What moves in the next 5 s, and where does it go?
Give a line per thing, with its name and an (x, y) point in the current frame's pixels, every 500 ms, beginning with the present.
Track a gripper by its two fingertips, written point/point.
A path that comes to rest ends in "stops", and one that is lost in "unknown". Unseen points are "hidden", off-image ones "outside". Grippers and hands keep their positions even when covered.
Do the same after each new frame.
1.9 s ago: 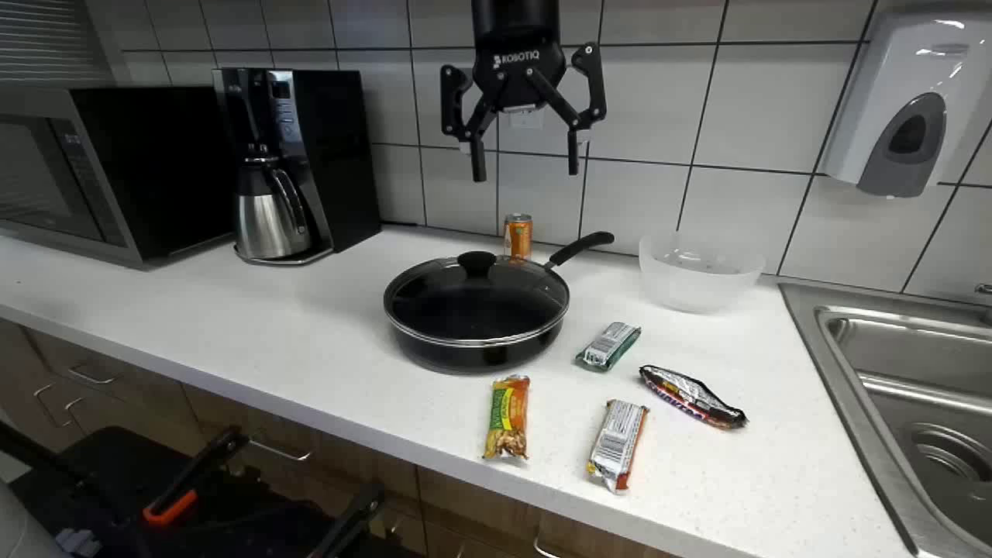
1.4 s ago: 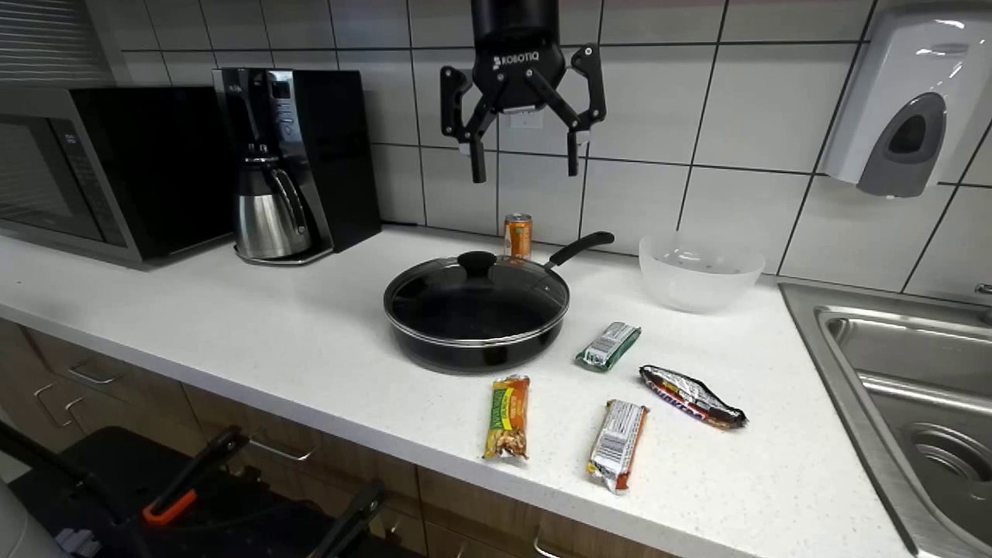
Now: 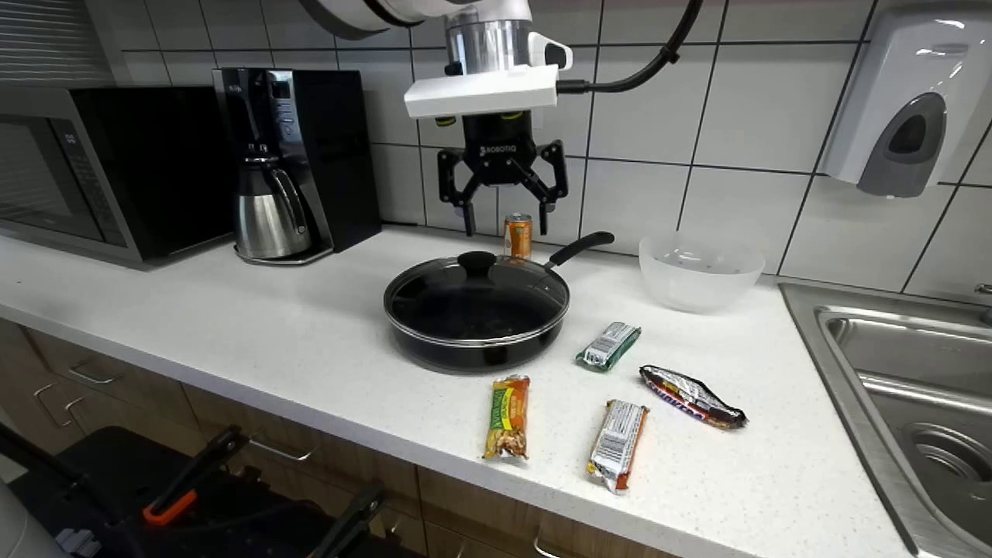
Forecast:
glass pan lid with black knob: (476, 299) (476, 299) (476, 299) (476, 299) (476, 299) (476, 299) (477, 298) (478, 288) (467, 274) (442, 265) (405, 259)
gripper: (543, 232)/(475, 235) (521, 247)/(458, 246) (509, 258)/(449, 258) (508, 267)/(451, 267) (508, 264)/(453, 264) (497, 268)/(460, 268) (498, 267)/(461, 268) (500, 259)/(463, 261) (491, 242)/(454, 245) (466, 233)/(429, 236) (427, 229)/(390, 232)

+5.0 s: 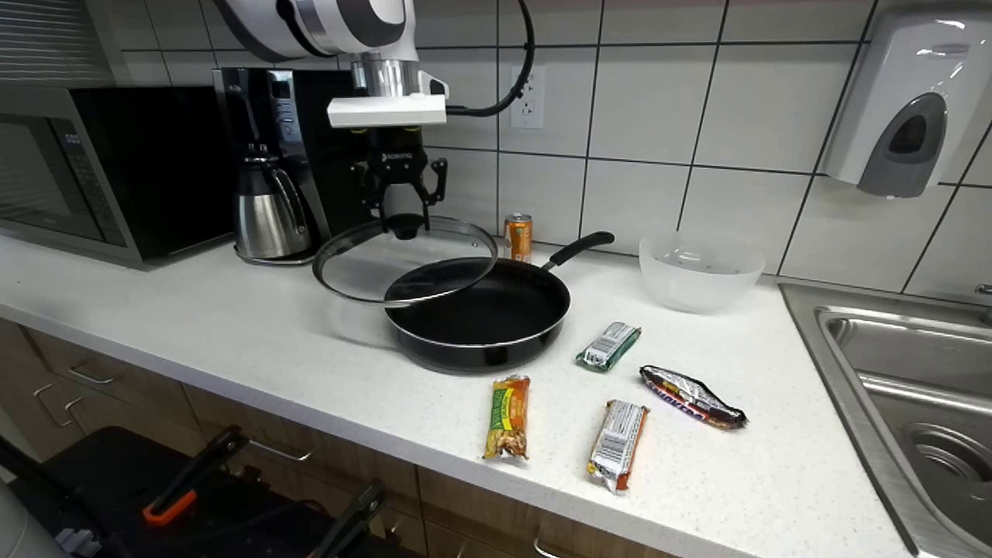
glass pan lid with black knob: (405, 259) (361, 255) (319, 259) (309, 271) (300, 284) (304, 296) stops
gripper: (427, 229)/(390, 232) (383, 225)/(346, 229) (343, 228)/(305, 232) (324, 242)/(286, 246) (324, 256)/(287, 259) (327, 268)/(291, 271) (328, 270)/(293, 272) (328, 272)/(293, 275) (334, 268)/(287, 271) (339, 251)/(284, 255) (358, 225)/(302, 228)

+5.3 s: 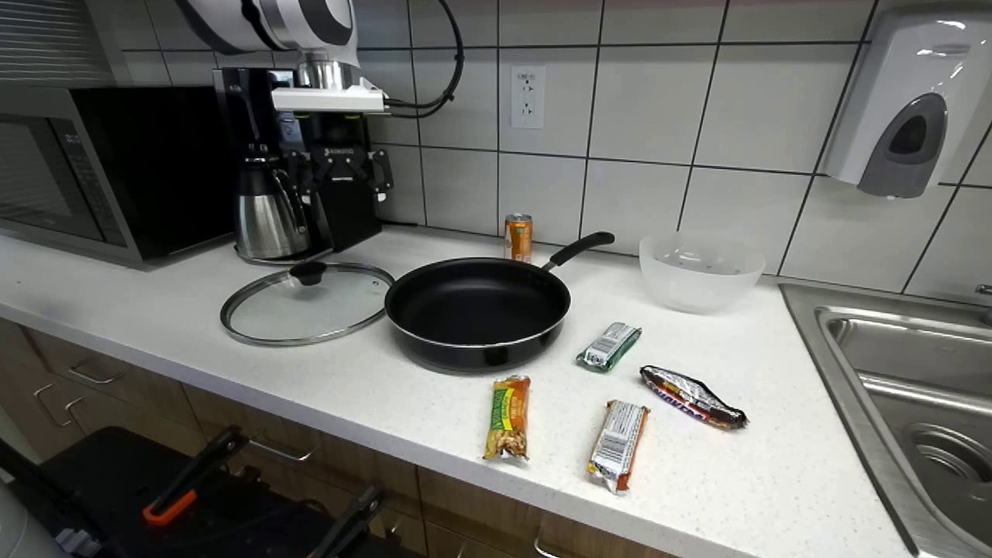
gripper: (376, 217)/(320, 220) (408, 218)/(350, 219) (432, 223)/(372, 222) (463, 235)/(400, 231) (503, 256)/(438, 248) (568, 276)/(499, 266) (620, 310)/(549, 299) (651, 327)/(580, 317) (663, 335)/(596, 323) (661, 337)/(597, 325) (653, 344)/(592, 333)

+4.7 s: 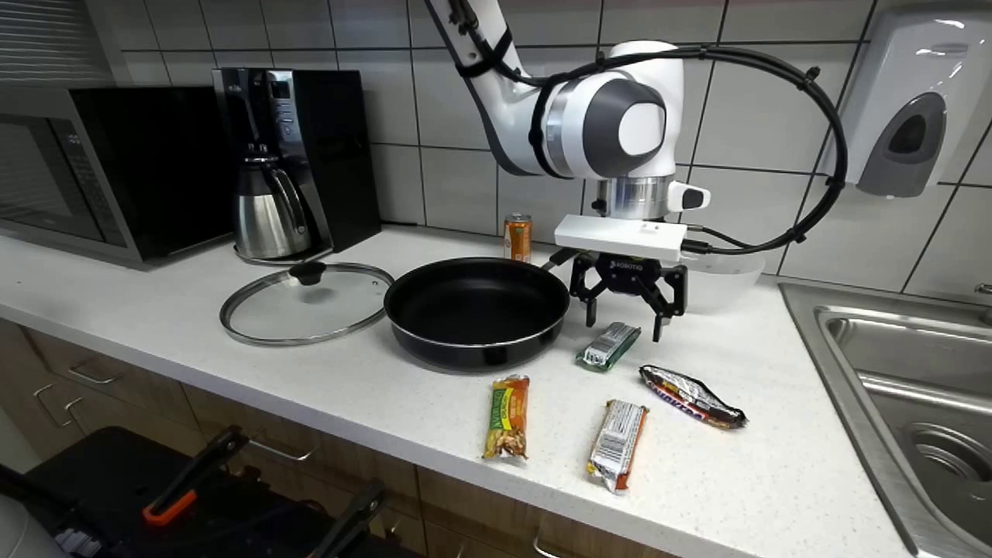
green and white snack bar: (608, 346) (608, 346) (606, 347) (609, 345) (614, 322) (605, 292) (550, 276) (495, 271) (448, 277) (434, 286) (435, 302)
gripper: (655, 340)/(593, 328) (653, 348)/(593, 337) (639, 349)/(602, 342) (632, 346)/(608, 342) (639, 324)/(614, 320) (630, 293)/(605, 290) (576, 274)/(553, 274) (515, 268)/(493, 269) (466, 275)/(446, 275) (453, 284)/(432, 285) (455, 290)/(426, 291)

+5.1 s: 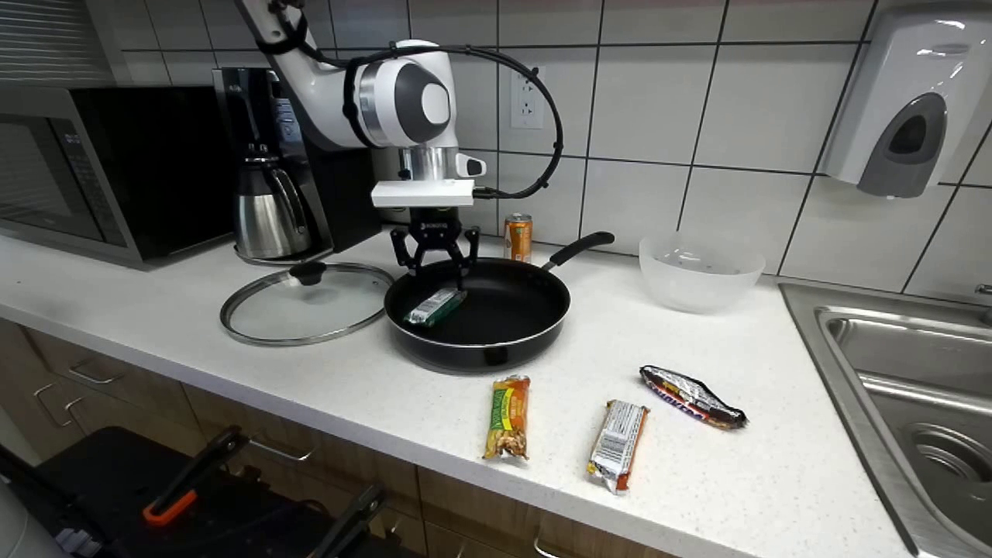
yellow-orange granola bar: (507, 418) (507, 418) (507, 418) (507, 418) (507, 418) (507, 418) (507, 418) (507, 418) (508, 418) (513, 417) (520, 402)
gripper: (459, 289)/(423, 290) (472, 277)/(420, 279) (477, 270)/(421, 270) (489, 276)/(428, 274) (502, 297)/(436, 293) (508, 330)/(436, 326) (514, 362)/(438, 357) (531, 393)/(456, 387) (547, 410)/(473, 404) (539, 414)/(501, 411) (543, 407)/(511, 405)

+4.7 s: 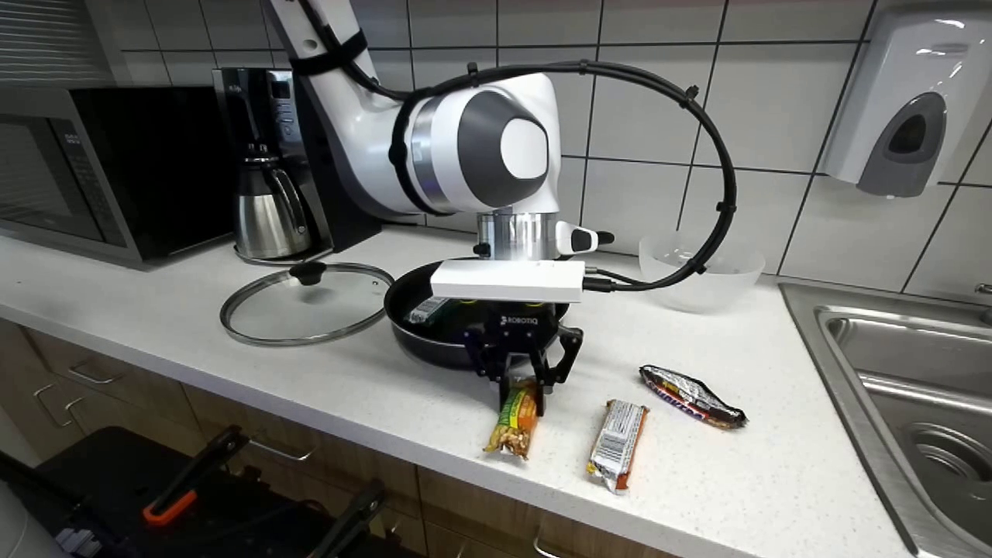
yellow-orange granola bar: (515, 417) (525, 389) (535, 362) (543, 334) (528, 303) (502, 293) (479, 293) (470, 305) stops
gripper: (539, 412)/(507, 410) (551, 395)/(519, 394) (566, 366)/(534, 365) (566, 329)/(535, 330) (548, 296)/(520, 299) (520, 290)/(495, 293) (495, 292)/(471, 293) (486, 303)/(463, 305) (489, 300)/(457, 302) (502, 287)/(450, 289) (517, 281)/(461, 282)

